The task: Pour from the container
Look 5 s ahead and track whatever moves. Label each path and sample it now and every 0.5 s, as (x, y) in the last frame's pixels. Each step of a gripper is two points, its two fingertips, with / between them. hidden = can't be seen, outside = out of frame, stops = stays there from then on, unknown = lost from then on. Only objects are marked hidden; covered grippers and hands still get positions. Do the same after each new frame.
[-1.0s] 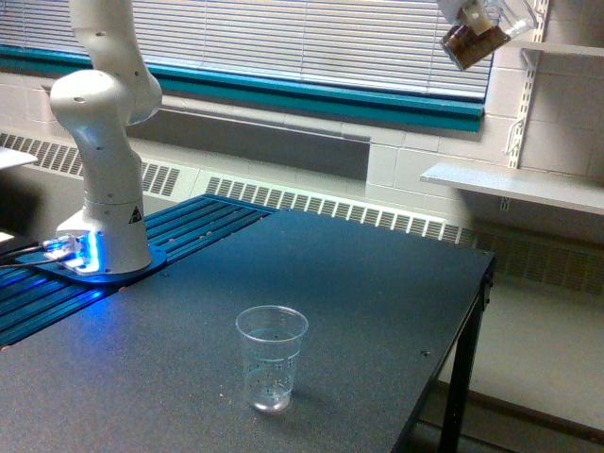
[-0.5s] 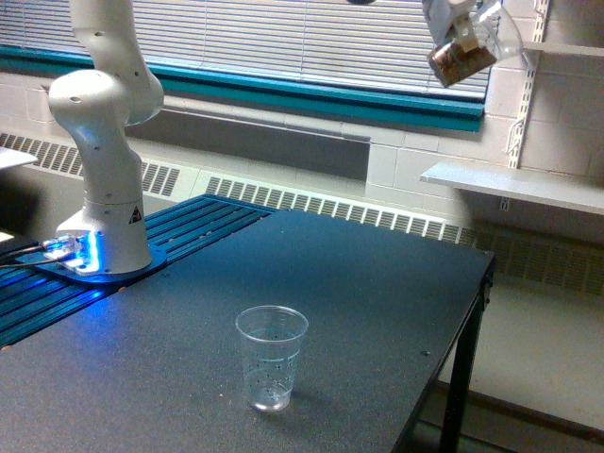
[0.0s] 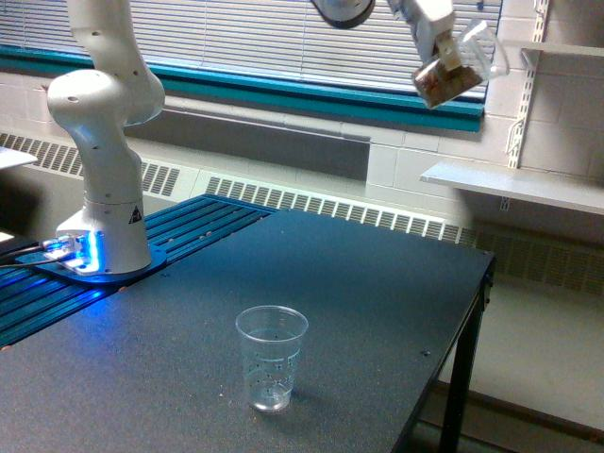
clear plastic container: (460, 64) (422, 96) (372, 123) (320, 150) (284, 175) (258, 198) (242, 215) (233, 229) (230, 240) (228, 249) (231, 254)
brown almonds: (445, 83) (408, 115) (357, 143) (303, 169) (265, 191) (239, 210) (225, 223) (218, 232) (217, 241) (219, 251) (227, 257)
gripper: (449, 71)/(449, 73) (414, 102)/(415, 104) (367, 128)/(368, 130) (307, 159)/(310, 160) (277, 178)/(281, 180) (254, 202)/(258, 203) (241, 213)/(245, 215) (232, 224)/(236, 226) (228, 233)/(232, 235) (225, 240)/(229, 242) (229, 243)/(232, 245)

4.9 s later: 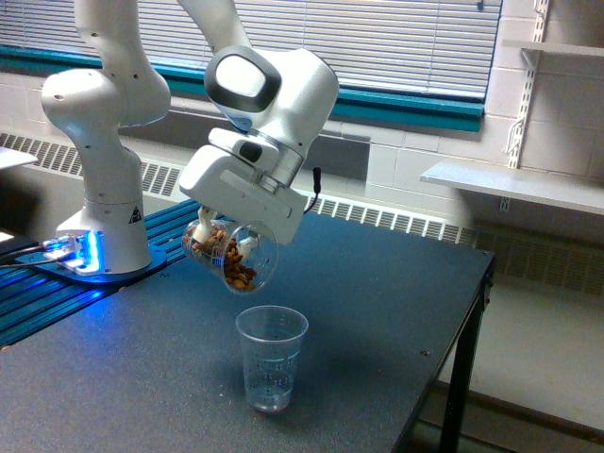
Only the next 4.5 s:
clear plastic container: (230, 254) (236, 255) (242, 257) (244, 256) (246, 254) (247, 252) (247, 249) (247, 245) stops
brown almonds: (226, 257) (233, 260) (238, 265) (244, 277) (250, 289) (256, 312) (262, 343) (267, 367) (270, 381) (273, 386)
gripper: (228, 243)/(232, 245) (232, 242)/(236, 244) (238, 245)/(241, 247) (243, 246)/(246, 248) (244, 244)/(247, 247) (243, 242)/(247, 244) (244, 238)/(247, 240) (245, 232)/(248, 234) stops

